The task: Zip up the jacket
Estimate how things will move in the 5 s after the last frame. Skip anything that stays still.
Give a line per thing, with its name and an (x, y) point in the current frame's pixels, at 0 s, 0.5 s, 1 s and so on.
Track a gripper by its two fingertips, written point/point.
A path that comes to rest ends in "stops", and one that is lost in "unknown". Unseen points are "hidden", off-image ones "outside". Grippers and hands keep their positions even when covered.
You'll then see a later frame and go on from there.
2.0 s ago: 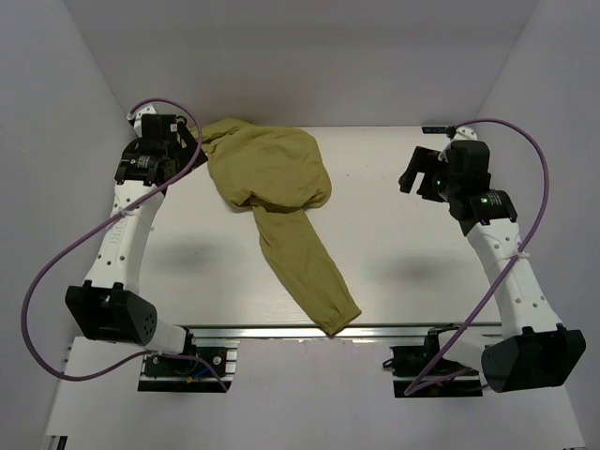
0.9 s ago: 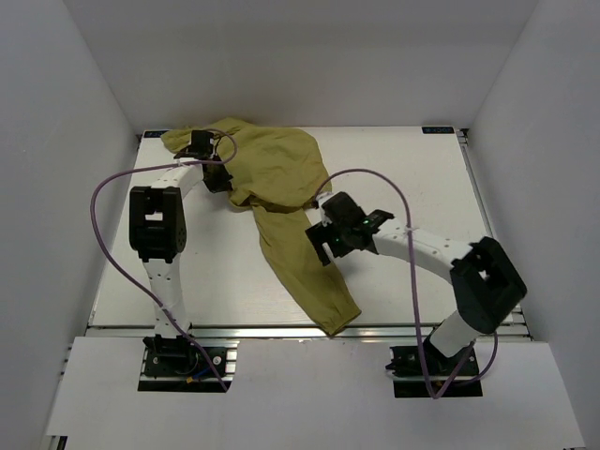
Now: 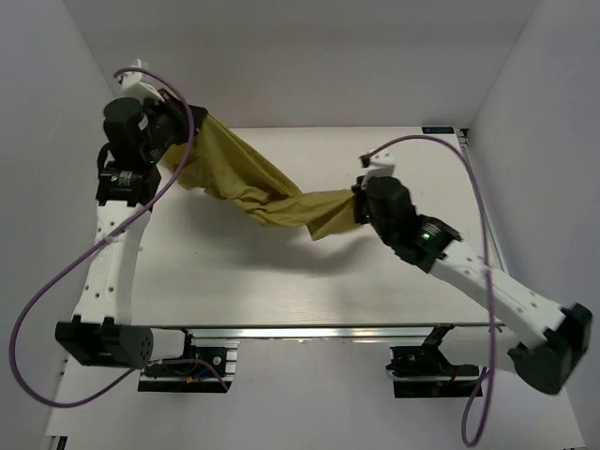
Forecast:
olive green jacket: (246, 180) (234, 176) (291, 230) (294, 229) (294, 229) (294, 223) (294, 223) (295, 220) (299, 197) (303, 193) (306, 193)
robot's left gripper: (204, 108)/(204, 108) (156, 37)/(156, 37) (239, 160)/(258, 146) (195, 191)/(223, 176) (183, 251)/(212, 236) (184, 246)/(213, 232) (213, 239)/(239, 227) (252, 213)/(276, 204) (271, 162)/(292, 154) (260, 153)/(283, 144) (230, 255)/(256, 243)
robot's right gripper: (355, 197)/(355, 197) (444, 157)/(444, 157) (413, 189)/(436, 193) (328, 212)/(355, 199) (291, 266)/(291, 266) (264, 96)/(291, 95) (309, 207)/(335, 200) (342, 240)/(369, 237) (342, 187)/(367, 188) (358, 199)/(384, 200) (369, 253)/(387, 255)

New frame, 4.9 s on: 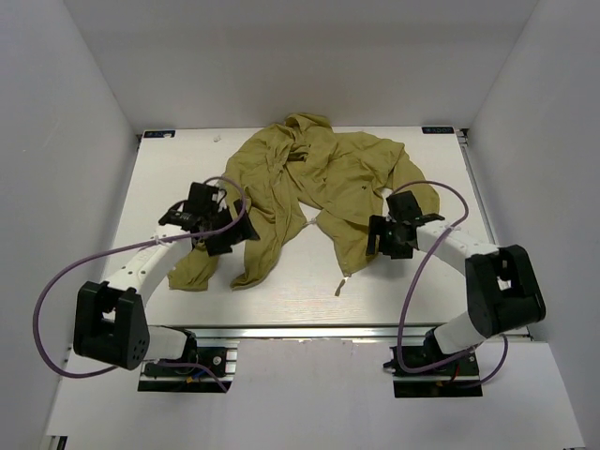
robot's left gripper: (232, 248)/(258, 236) (228, 249)/(254, 238) (228, 248)/(255, 237) (228, 250)/(255, 240) (253, 258)/(277, 251) (290, 234)/(310, 227) (263, 235)/(290, 231) (240, 260)/(268, 255) (276, 299)/(303, 300) (253, 289)/(283, 289) (259, 292)/(278, 293)
robot's right gripper: (368, 253)/(391, 256) (386, 235)/(386, 235) (337, 232)/(337, 232) (301, 267)/(326, 254) (309, 264)/(330, 258) (319, 244)/(340, 242) (332, 240)/(354, 237) (340, 257)/(362, 254) (338, 265)/(360, 261) (339, 264)/(361, 259) (342, 264)/(365, 260)

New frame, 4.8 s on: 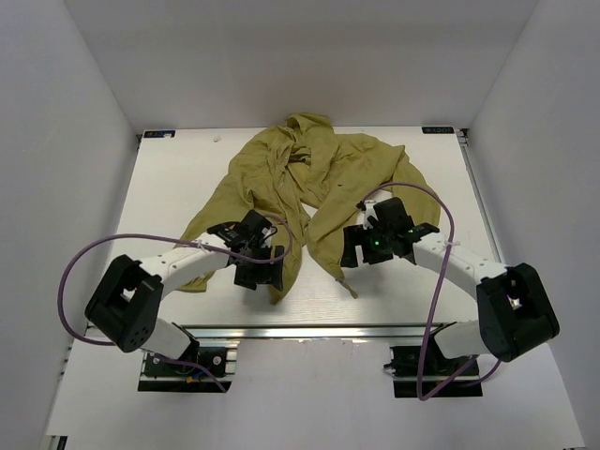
robot's left gripper: (256, 287)/(281, 288) (261, 299)/(276, 300) (268, 301)/(277, 302) (270, 297)/(277, 298) (274, 298)/(274, 298) (277, 296)/(277, 296) (295, 262)/(295, 262) (300, 213)/(300, 213) (299, 215)/(299, 215) stops
robot's right gripper: (342, 263)/(364, 259) (342, 265)/(365, 261) (339, 269)/(362, 264) (336, 273)/(355, 268) (335, 272)/(342, 270) (337, 274)/(337, 274) (325, 255)/(325, 255) (323, 230)/(323, 230) (322, 224)/(322, 224) (317, 223)/(317, 223) (316, 218)/(316, 218)

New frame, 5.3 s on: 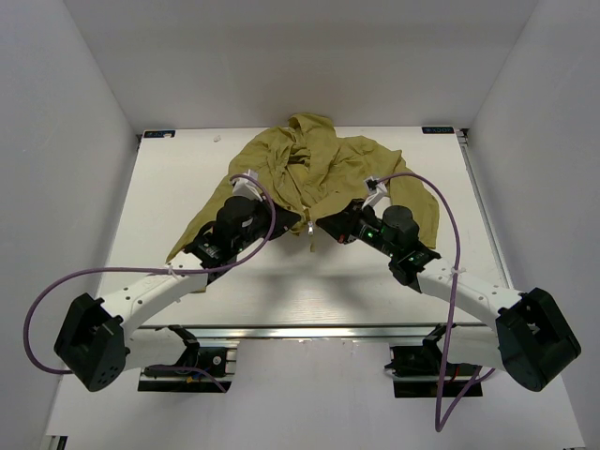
robot's left gripper: (298, 215)/(298, 215) (300, 213)/(300, 213) (301, 215)/(301, 215) (302, 215)/(302, 215) (303, 217)/(303, 217) (301, 220)/(301, 220) (301, 219)/(301, 219) (302, 220)/(302, 220) (303, 219)/(303, 219) (306, 223)/(306, 223) (307, 231)/(307, 231)

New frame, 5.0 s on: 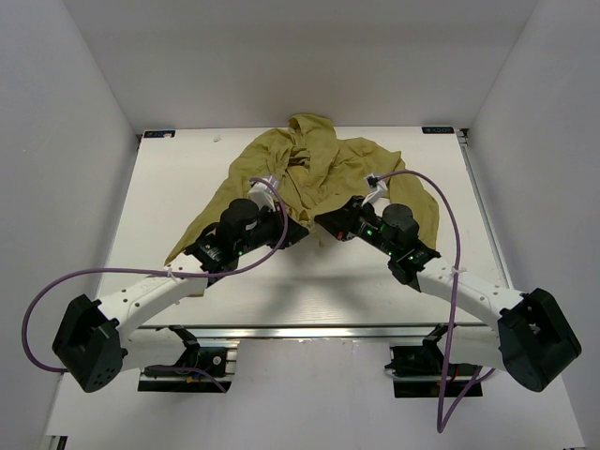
robot's left gripper: (308, 231)/(308, 231) (303, 240)/(303, 240) (301, 240)/(301, 240) (295, 244)/(303, 245) (275, 251)/(297, 251) (283, 252)/(293, 247) (295, 241)/(300, 240) (296, 242)/(301, 241) (300, 241)/(302, 240) stops
robot's right gripper: (316, 216)/(316, 216) (307, 238)/(309, 237) (307, 238)/(307, 238) (306, 234)/(306, 234) (305, 238)/(305, 238) (307, 244)/(307, 244) (307, 243)/(307, 243) (307, 241)/(307, 241) (304, 240)/(304, 240) (304, 237)/(304, 237) (302, 230)/(302, 230)

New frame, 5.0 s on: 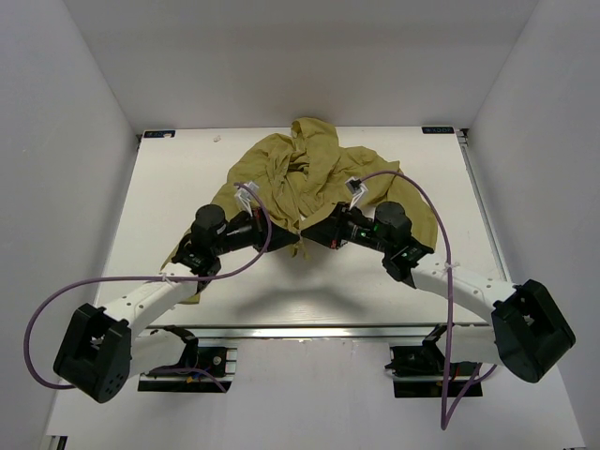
olive green jacket: (299, 195) (299, 196) (299, 197) (299, 198) (299, 198) (298, 200) (297, 203) (294, 210) (296, 214) stops
robot's left gripper: (299, 238)/(299, 238) (301, 246)/(301, 246) (300, 246)/(300, 246) (298, 244)/(298, 244) (296, 249)/(296, 249) (295, 259)/(295, 259) (292, 277)/(292, 277) (286, 304)/(286, 304) (281, 304)/(281, 304) (267, 262)/(292, 257) (188, 183)/(216, 166)
robot's right gripper: (302, 230)/(302, 230) (303, 238)/(306, 237) (305, 252)/(315, 248) (301, 267)/(303, 266) (300, 249)/(300, 249) (289, 229)/(289, 229) (287, 210)/(287, 210) (293, 150)/(293, 150) (293, 132)/(293, 132) (327, 108)/(350, 107) (384, 179)/(414, 185)

